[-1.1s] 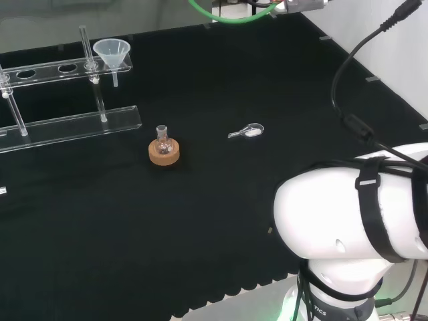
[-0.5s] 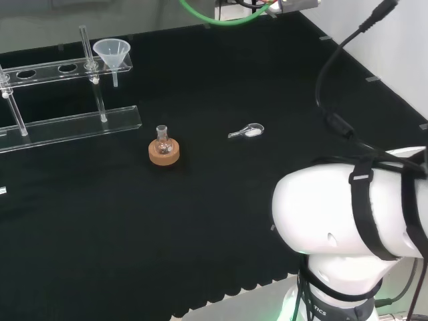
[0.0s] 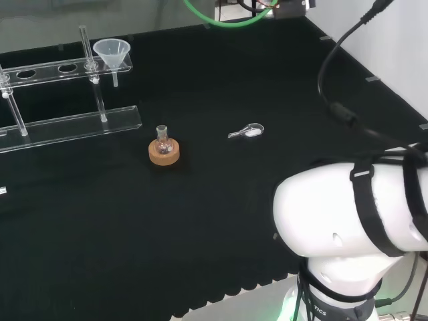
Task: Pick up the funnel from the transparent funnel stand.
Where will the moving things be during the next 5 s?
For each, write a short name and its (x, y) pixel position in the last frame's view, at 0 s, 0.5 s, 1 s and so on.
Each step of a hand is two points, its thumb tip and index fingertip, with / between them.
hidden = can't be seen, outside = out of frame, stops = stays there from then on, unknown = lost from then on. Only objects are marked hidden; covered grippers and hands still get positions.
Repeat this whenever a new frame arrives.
five-fingered robot hand: outside outside outside (148, 4)/(167, 0) (136, 16)/(152, 2) (114, 35)/(130, 11) (93, 50)/(110, 24) (88, 57)/(104, 30) (90, 57)/(105, 31) (91, 63)/(104, 34) (90, 73)/(98, 42)

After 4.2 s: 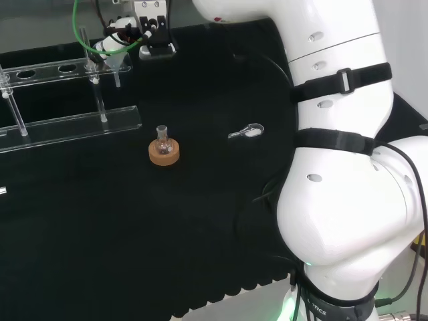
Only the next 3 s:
translucent plastic funnel: (114, 56) (111, 59) (108, 61) (106, 61) (106, 52) (108, 26) (126, 5)
five-fingered robot hand: (92, 57)/(107, 30) (91, 67)/(102, 37) (89, 77)/(96, 44) (89, 83)/(93, 47) (93, 73)/(97, 31) (94, 43)/(101, 10) outside

